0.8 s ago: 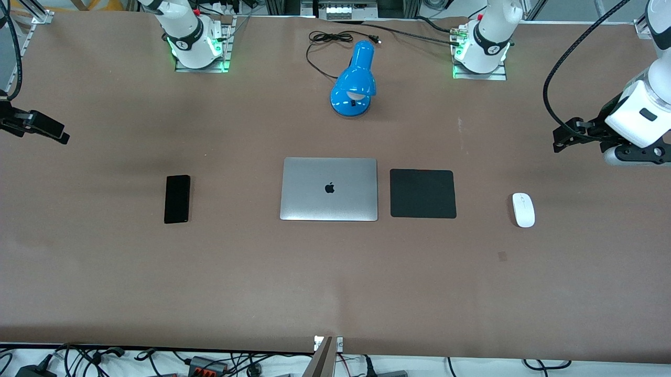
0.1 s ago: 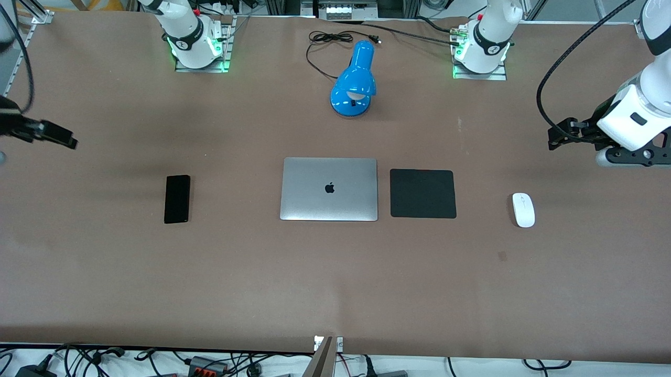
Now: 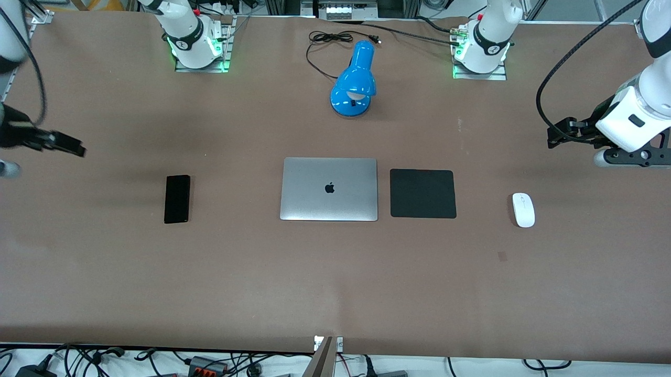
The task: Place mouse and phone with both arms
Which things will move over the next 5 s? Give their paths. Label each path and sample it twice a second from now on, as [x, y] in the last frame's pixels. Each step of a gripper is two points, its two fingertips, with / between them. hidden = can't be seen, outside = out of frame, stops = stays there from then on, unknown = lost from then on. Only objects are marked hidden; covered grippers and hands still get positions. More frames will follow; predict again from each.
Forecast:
black smartphone: [177, 199] [177, 199] [177, 199] [177, 199] [177, 199] [177, 200] [199, 207] [231, 206] [248, 203] stops
white computer mouse: [523, 209] [523, 209] [523, 209] [523, 209] [523, 209] [529, 214] [536, 209] [476, 192] [437, 191] [427, 196] [427, 196]
robot's left gripper: [550, 145]/[592, 145] [549, 168]/[586, 166] [535, 207]/[566, 207] [517, 214]/[546, 215] [511, 214]/[537, 216] [516, 218]/[534, 219] [523, 215]/[543, 218] [468, 198]/[489, 201] [419, 196]/[437, 198] [418, 200]/[435, 202] [415, 203]/[442, 205]
robot's right gripper: [44, 147]/[82, 152] [136, 197]/[167, 196] [156, 199]/[184, 198] [161, 195]/[188, 195] [162, 195]/[188, 195] [165, 195]/[186, 195] [189, 203]/[210, 203] [233, 201]/[254, 201] [237, 199]/[258, 200] [237, 199]/[263, 202] [175, 225]/[203, 235]

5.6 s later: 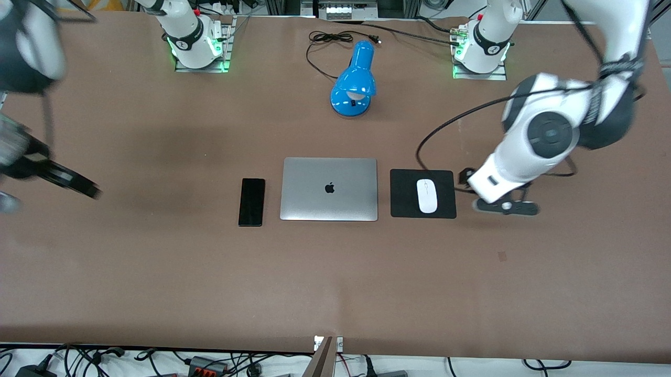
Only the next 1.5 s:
robot's left gripper: [467, 185]/[501, 188] [520, 145]/[560, 149] [555, 152]/[594, 155] [554, 133]/[594, 136]
robot's right gripper: [64, 181]/[97, 195] [27, 150]/[61, 162] [46, 139]/[81, 148] [43, 139]/[81, 143]

